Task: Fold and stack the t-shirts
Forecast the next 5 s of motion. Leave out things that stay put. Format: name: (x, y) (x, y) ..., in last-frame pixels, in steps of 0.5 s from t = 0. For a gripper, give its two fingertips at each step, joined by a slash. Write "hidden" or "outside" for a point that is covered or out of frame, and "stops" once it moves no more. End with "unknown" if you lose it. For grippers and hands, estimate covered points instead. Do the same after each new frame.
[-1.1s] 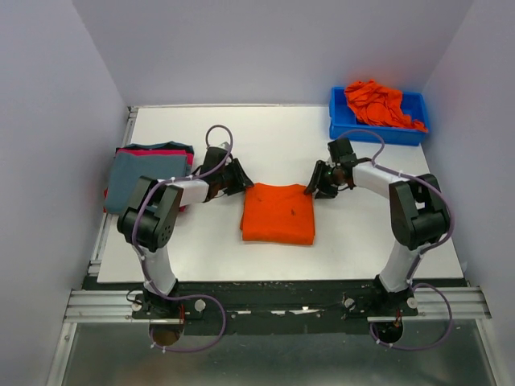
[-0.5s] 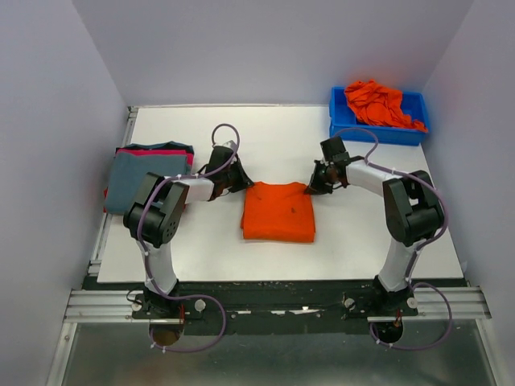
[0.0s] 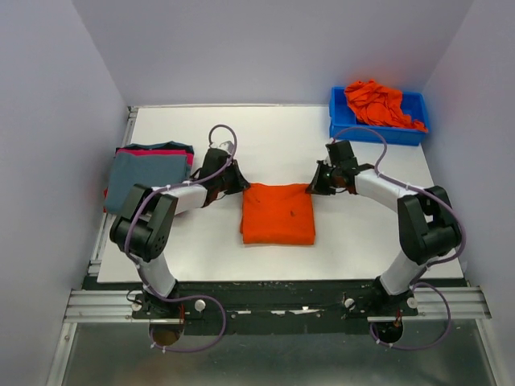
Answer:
folded orange t-shirt: (278, 215) (278, 217) (277, 217) (277, 216) (276, 216) (272, 214) (251, 199) (207, 180) (157, 185) (140, 189) (143, 186)
robot's left gripper: (249, 184)/(249, 184) (241, 190)/(256, 186) (241, 191)/(253, 188) (242, 195)/(253, 192) (242, 197)/(251, 195) (245, 195)/(245, 195) (222, 177)/(222, 177) (163, 158)/(163, 158) (92, 166)/(92, 166) (79, 168)/(79, 168) (89, 164)/(89, 164)
robot's right gripper: (309, 191)/(309, 191) (304, 192)/(317, 196) (304, 192)/(315, 195) (301, 193)/(306, 194) (300, 192)/(300, 192) (300, 193)/(300, 193) (284, 178)/(284, 178) (234, 158)/(234, 158) (174, 168)/(174, 168) (161, 172)/(161, 172) (163, 168)/(163, 168)

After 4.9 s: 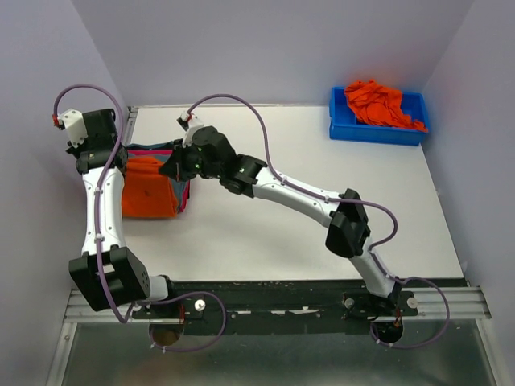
robot's left gripper: (87, 166)/(87, 166) (98, 156)/(98, 156) (104, 149)/(122, 139) (103, 130)/(103, 130) (126, 155)/(126, 155) (128, 154)/(128, 154) (116, 164)/(116, 164) (119, 196)/(119, 196) (117, 168)/(117, 168) (200, 160)/(211, 154) (232, 185)/(256, 186)
robot's right gripper: (162, 170)/(162, 170) (171, 158)/(171, 158) (179, 152)/(190, 152) (180, 159)/(180, 159) (161, 194)/(161, 194) (176, 199)/(176, 199) (162, 162)/(162, 162) (175, 172)/(175, 172) (197, 168)/(197, 168) (271, 165)/(287, 170) (316, 187)/(339, 189)

